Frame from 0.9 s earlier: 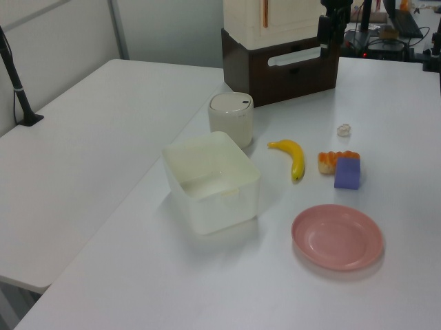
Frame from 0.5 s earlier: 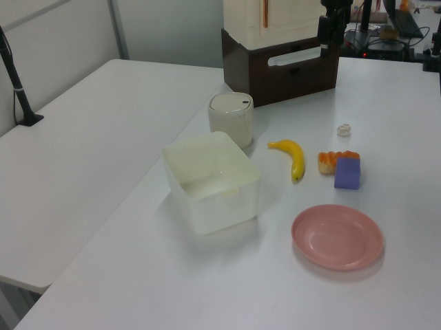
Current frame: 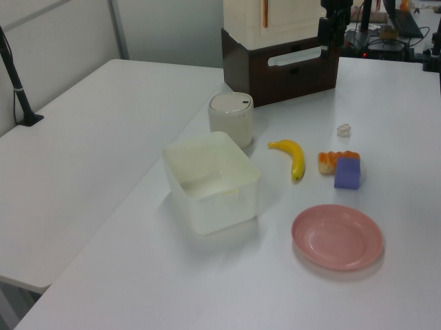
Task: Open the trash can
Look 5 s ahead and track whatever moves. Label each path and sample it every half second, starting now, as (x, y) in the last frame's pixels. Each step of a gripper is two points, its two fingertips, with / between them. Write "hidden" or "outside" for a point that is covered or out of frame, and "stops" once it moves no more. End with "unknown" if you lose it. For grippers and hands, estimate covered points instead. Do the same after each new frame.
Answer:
gripper: (338, 46)/(325, 58) (337, 46)/(327, 58) (341, 47)/(331, 60) (341, 47)/(331, 60) (341, 47)/(331, 60) (341, 48)/(332, 61) (302, 61)/(301, 63) (263, 69)/(263, 69) (243, 90)/(243, 90) (242, 92)/(242, 92) (245, 99)/(244, 99)

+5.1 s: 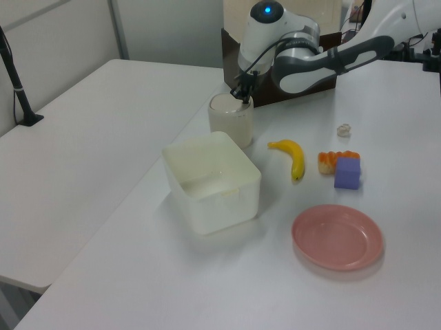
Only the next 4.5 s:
gripper: (245, 100)/(244, 100) (244, 99)/(244, 99) (258, 51)/(258, 51) (291, 58)/(291, 58) (325, 55)/(325, 55) (330, 58)/(329, 58) (335, 54)/(333, 56) (344, 47)/(333, 58) stops

